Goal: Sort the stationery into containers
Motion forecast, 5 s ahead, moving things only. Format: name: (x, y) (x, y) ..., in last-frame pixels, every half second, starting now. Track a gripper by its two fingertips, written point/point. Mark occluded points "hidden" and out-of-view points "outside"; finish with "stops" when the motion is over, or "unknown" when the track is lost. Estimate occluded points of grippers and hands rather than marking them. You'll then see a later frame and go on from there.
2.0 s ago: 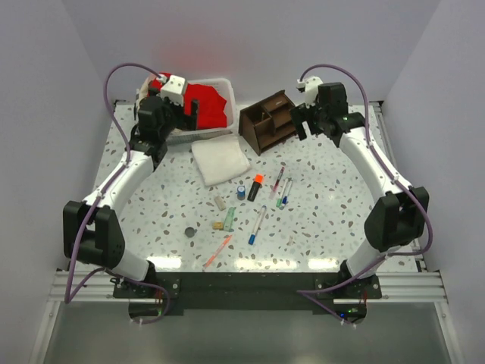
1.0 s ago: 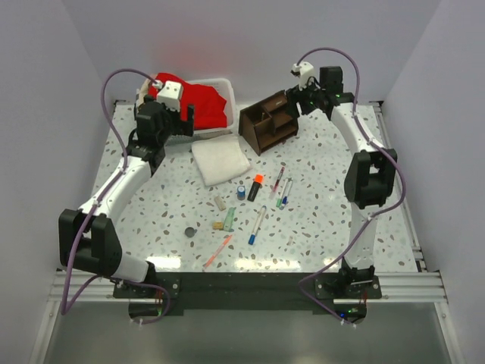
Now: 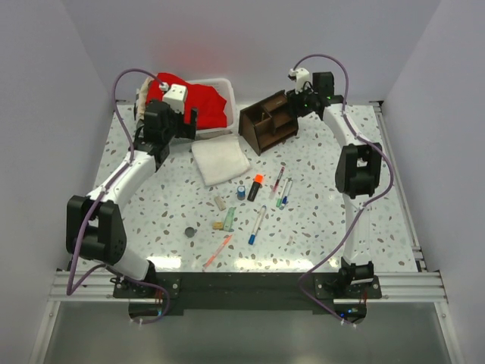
brown wooden desk organizer: (268, 122) (270, 126) (279, 139) (286, 148) (290, 147) stops
robot's left gripper: (168, 116)/(194, 122) (168, 116)/(194, 122) (166, 124)/(192, 129) (166, 128)/(192, 132) (167, 128)/(193, 132) (165, 127)/(191, 132) (155, 149)/(182, 152) (147, 156)/(175, 159) (148, 161)/(175, 164) stops
robot's right gripper: (288, 112)/(295, 108) (293, 114)/(295, 113) (305, 138)/(307, 137) (314, 145)/(316, 145) (319, 144)/(321, 144) (293, 131)/(310, 131) (254, 152)/(271, 153) (250, 171)/(263, 173) (254, 179)/(265, 181) (253, 182)/(262, 183) (255, 185)/(258, 185)

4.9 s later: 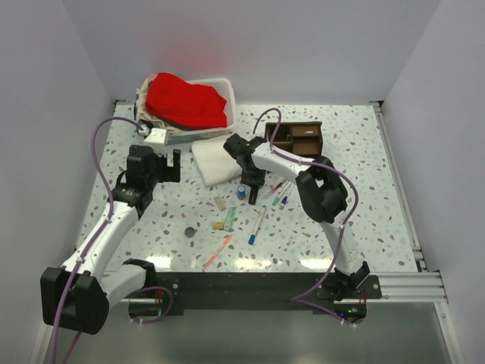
black highlighter with orange cap: (255, 191) (255, 184) (266, 128) (281, 121) (279, 126) (277, 133) hidden hidden (277, 136) stops
robot's left gripper: (150, 162)/(177, 166) (147, 154)/(175, 157) (146, 141)/(173, 144) (152, 130)/(178, 135) (156, 130)/(182, 136) (169, 118)/(194, 131) (172, 147)/(196, 163) (167, 159)/(191, 175) (159, 161)/(183, 176) (149, 161)/(175, 174) (148, 161)/(175, 173)
robot's right gripper: (254, 184)/(260, 185) (254, 178)/(258, 178) (264, 118)/(270, 117) (282, 107)/(287, 107) (278, 112)/(285, 111) (276, 108)/(290, 107) (266, 143)/(285, 135) (242, 192)/(250, 177) (264, 222)/(248, 201) (260, 232)/(246, 227) (256, 231)/(249, 228)

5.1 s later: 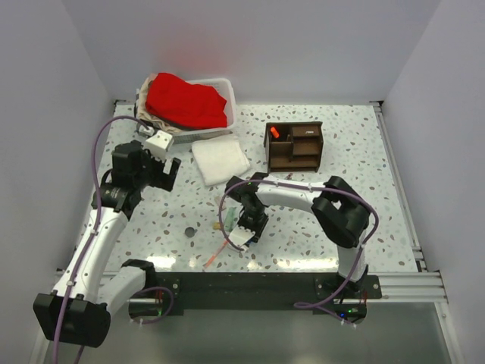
large white marker with blue cap: (258, 225) (247, 212) (243, 136) (266, 120) (274, 117) (280, 122) (279, 131) stops
thin white pen with dark blue cap: hidden (289, 193) (289, 193) (289, 193) (289, 193) (289, 193) (289, 193) (289, 193) (289, 193) (288, 190) (286, 169)
robot's left gripper: (149, 161)/(175, 173) (151, 160)/(177, 172) (159, 158)/(183, 170) (164, 152)/(187, 162) (165, 150)/(188, 160) (165, 150)/(188, 160) (165, 148)/(188, 158) (184, 123)/(203, 133) (184, 128)/(204, 137) (179, 140)/(200, 149) (180, 142)/(200, 151)
robot's right gripper: (257, 232)/(250, 229) (244, 219)/(244, 219) (244, 114)/(244, 113) (260, 114)/(261, 113) (276, 107)/(277, 106) (275, 119)/(281, 116) (277, 122)/(294, 117) (289, 159)/(294, 161) (292, 181)/(301, 187) (286, 193)/(294, 197) (291, 196)/(292, 196)

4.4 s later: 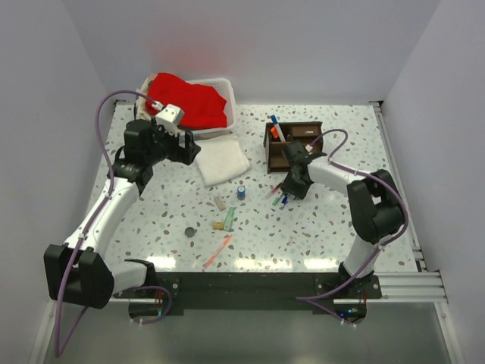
thin white pen with dark blue cap: (289, 193) (286, 172) (284, 150) (282, 129) (281, 122) (282, 126) hidden hidden hidden (289, 138) (289, 138)
robot's left gripper: (179, 138)/(200, 147) (179, 142)/(200, 151) (179, 136)/(200, 145) (181, 136)/(201, 146) (180, 138)/(200, 148) (180, 138)/(200, 149) (180, 138)/(200, 149) (179, 141)/(199, 151) (178, 147)/(198, 158) (174, 156)/(194, 166) (174, 158)/(194, 168)
robot's right gripper: (286, 193)/(295, 197) (291, 195)/(293, 197) (295, 179)/(296, 179) (281, 127)/(282, 127) (277, 118)/(278, 117) (283, 121)/(283, 121) (279, 129)/(288, 126) (293, 113)/(307, 110) (285, 180)/(296, 183) (284, 181)/(291, 185) (287, 185)/(293, 189)

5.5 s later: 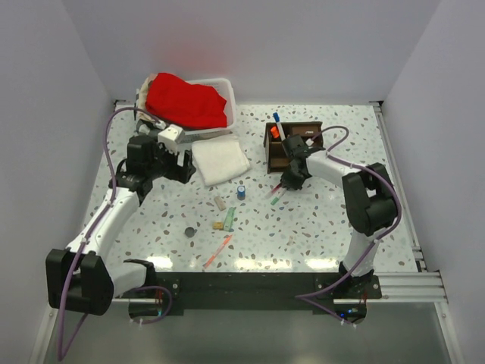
white pen with green cap: (282, 193) (292, 202) (289, 170) (285, 140) (283, 122) (284, 125) (285, 127) hidden (285, 127) stops
robot's left gripper: (175, 159)/(195, 169) (175, 156)/(196, 165) (177, 151)/(197, 160) (177, 150)/(197, 159) (177, 150)/(197, 159) (178, 150)/(198, 159) (178, 147)/(198, 156) (175, 142)/(196, 153) (164, 142)/(188, 154) (162, 147)/(185, 158) (164, 149)/(187, 159)
robot's right gripper: (285, 186)/(288, 188) (294, 193)/(297, 194) (284, 123)/(287, 123) (281, 110)/(283, 109) (279, 113)/(282, 113) (280, 115)/(283, 114) (282, 116)/(291, 113) (259, 157)/(263, 138) (280, 201)/(270, 189) (278, 200)/(270, 191) (274, 196)/(269, 189)

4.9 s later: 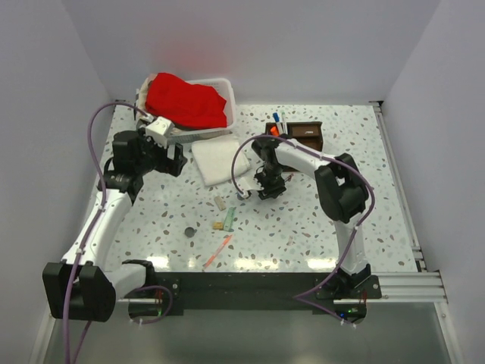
red pen with clear cap: (279, 186) (286, 187) (279, 134) (276, 121) (276, 123) (275, 126) (275, 130) (274, 131) hidden hidden (274, 131)
robot's left gripper: (164, 148)/(186, 159) (165, 149)/(187, 159) (166, 142)/(188, 152) (168, 140)/(190, 150) (168, 140)/(190, 150) (169, 140)/(190, 150) (169, 140)/(190, 149) (169, 137)/(191, 147) (164, 144)/(188, 154) (157, 149)/(181, 157) (157, 151)/(181, 160)
robot's right gripper: (275, 197)/(269, 189) (273, 194)/(272, 193) (269, 127)/(269, 126) (271, 108)/(271, 107) (269, 105)/(270, 104) (270, 113)/(270, 113) (273, 123)/(277, 119) (277, 135)/(284, 123) (256, 196)/(256, 174) (246, 202)/(245, 181) (242, 197)/(241, 177)

